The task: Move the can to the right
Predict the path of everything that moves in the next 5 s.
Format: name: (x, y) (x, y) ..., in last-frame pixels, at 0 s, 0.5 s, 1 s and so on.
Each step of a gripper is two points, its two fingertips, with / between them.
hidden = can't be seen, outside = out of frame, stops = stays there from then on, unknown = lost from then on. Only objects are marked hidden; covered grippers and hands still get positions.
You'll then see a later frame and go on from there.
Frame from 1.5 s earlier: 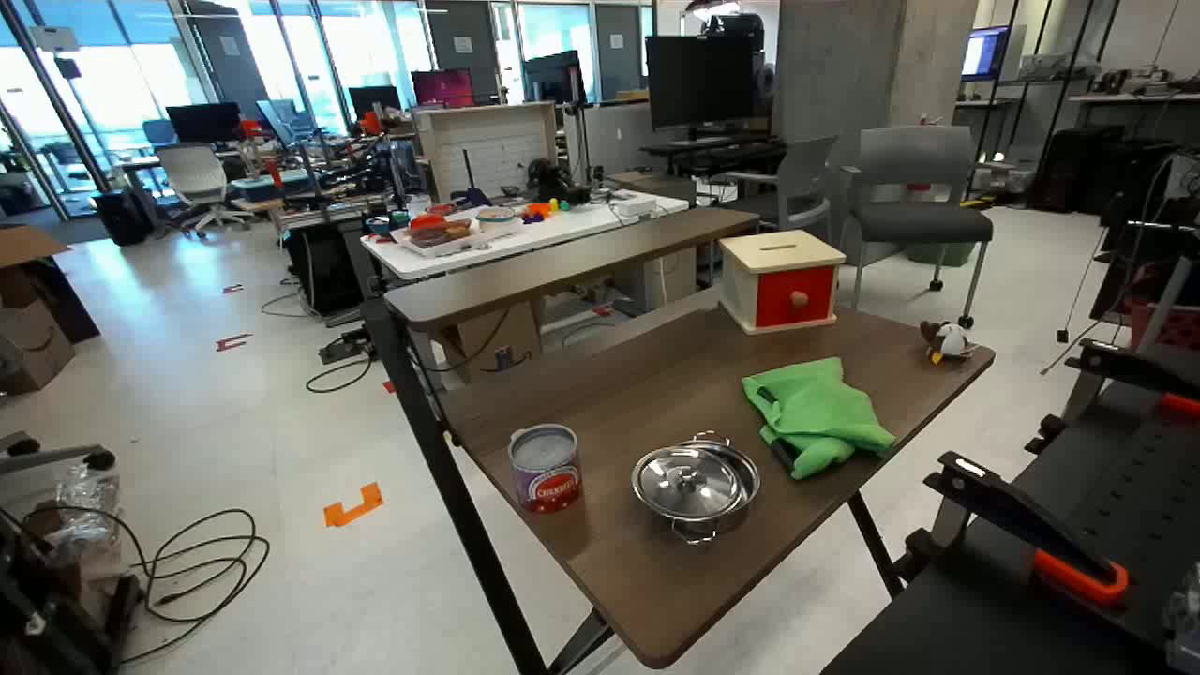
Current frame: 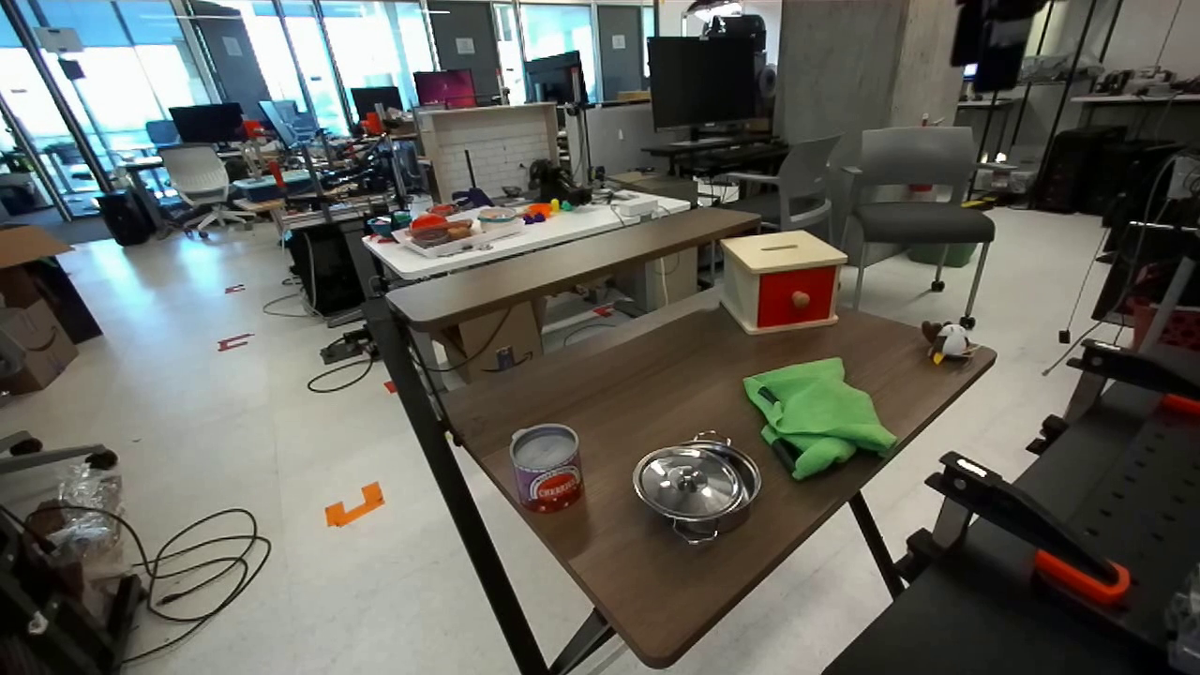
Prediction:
purple can with red label: (547, 469) (547, 469) (547, 469) (548, 469) (549, 469) (549, 469) (564, 424) (580, 377) (614, 343) (666, 320) (718, 298)
gripper: (966, 67)/(989, 93) (829, 231)/(840, 279) (717, 339)/(713, 397) (620, 403)/(597, 464) (578, 406)/(549, 464) (564, 418)/(535, 473) (558, 430)/(538, 473) (561, 388)/(545, 428) (648, 267)/(635, 296) (714, 246)/(703, 271) (735, 260)/(724, 284)

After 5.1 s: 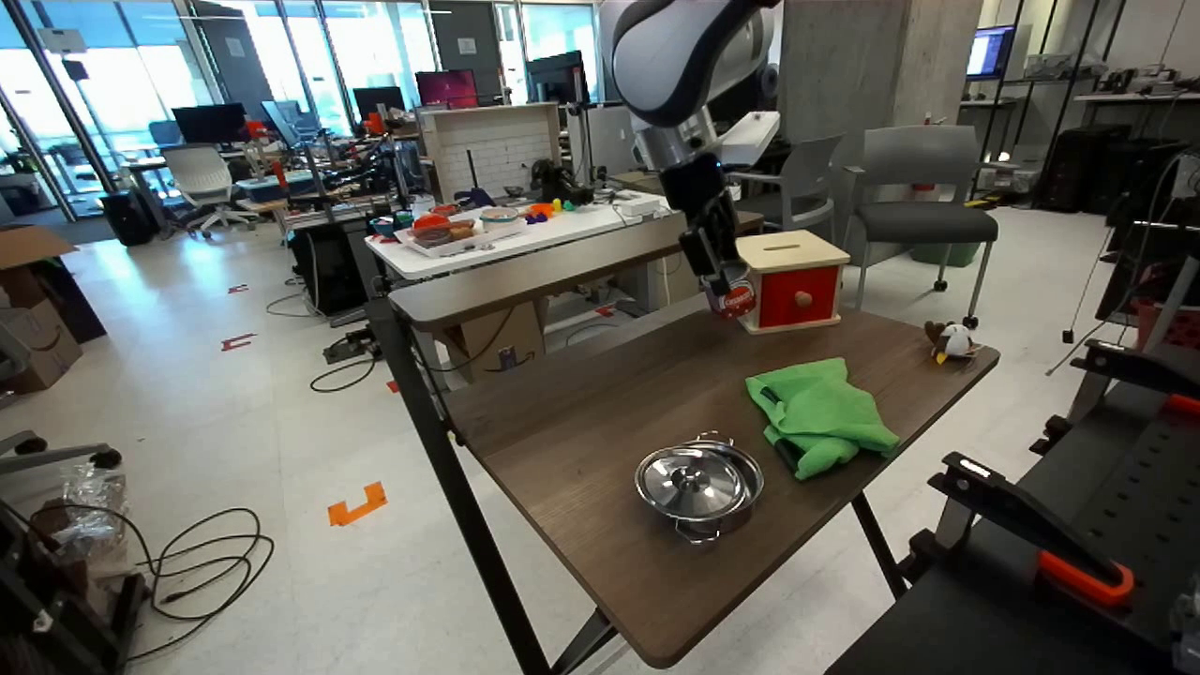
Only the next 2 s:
purple can with red label: (731, 292) (727, 311) (723, 327) stops
gripper: (735, 268)/(724, 292) (729, 283)/(719, 306) (728, 300)/(719, 324) (721, 292)/(709, 323) (669, 253)/(659, 284)

